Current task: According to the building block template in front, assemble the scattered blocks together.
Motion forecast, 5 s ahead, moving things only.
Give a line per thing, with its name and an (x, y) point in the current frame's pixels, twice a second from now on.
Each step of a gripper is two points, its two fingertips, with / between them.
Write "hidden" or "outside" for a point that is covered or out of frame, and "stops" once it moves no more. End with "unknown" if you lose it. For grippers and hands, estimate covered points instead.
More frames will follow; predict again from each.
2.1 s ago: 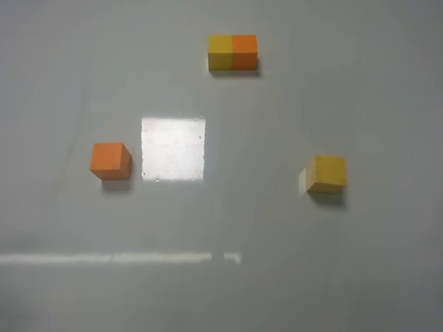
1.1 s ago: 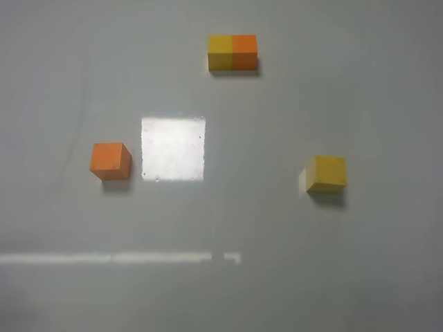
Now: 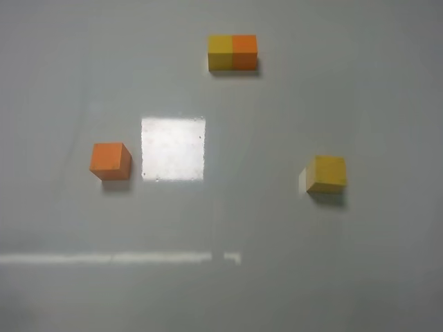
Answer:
black robot gripper: outside outside (437, 142)/(442, 69) (291, 152)/(302, 77) (167, 153)/(177, 86) (106, 170)/(119, 105) (98, 181)/(110, 118) (106, 183)/(116, 123) (109, 186)/(117, 139) (121, 154)/(126, 125) (214, 126)/(218, 91)

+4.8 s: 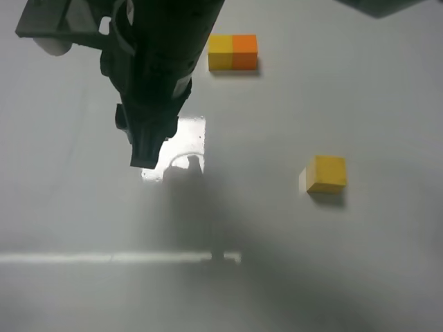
orange cube: hidden (340, 102) (388, 144) (381, 154) (369, 163) (353, 169) (340, 174) (338, 176) (337, 177) (337, 176) hidden
yellow cube: (326, 174) (326, 174) (326, 174) (326, 174) (323, 172) (316, 170) (311, 168) (311, 169) (311, 168) (312, 165) (307, 156)
black robot gripper: (136, 124)/(141, 94) (327, 131)/(328, 90) (374, 169)/(373, 130) (367, 177)/(367, 141) (356, 183)/(359, 149) (340, 187)/(348, 153) (326, 191)/(338, 155) (318, 193)/(331, 151) (314, 192)/(328, 151) (315, 187)/(330, 150) (309, 178)/(325, 142)

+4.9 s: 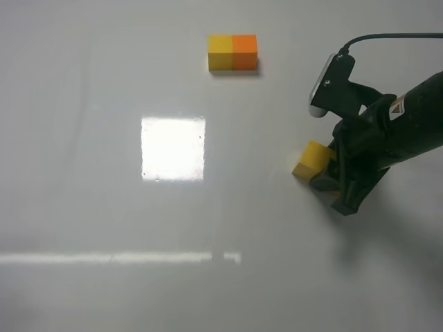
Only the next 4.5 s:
orange cube: hidden (316, 147) hidden hidden hidden hidden hidden (244, 146) stops
yellow cube: (314, 162) (285, 141) (241, 144) (215, 147) stops
black robot gripper: (314, 183)/(332, 147) (291, 164)/(301, 125) (251, 164)/(255, 131) (227, 165)/(228, 133) (226, 165)/(227, 133) (227, 162)/(229, 121) (277, 132)/(283, 89) (332, 100)/(344, 68) outside outside

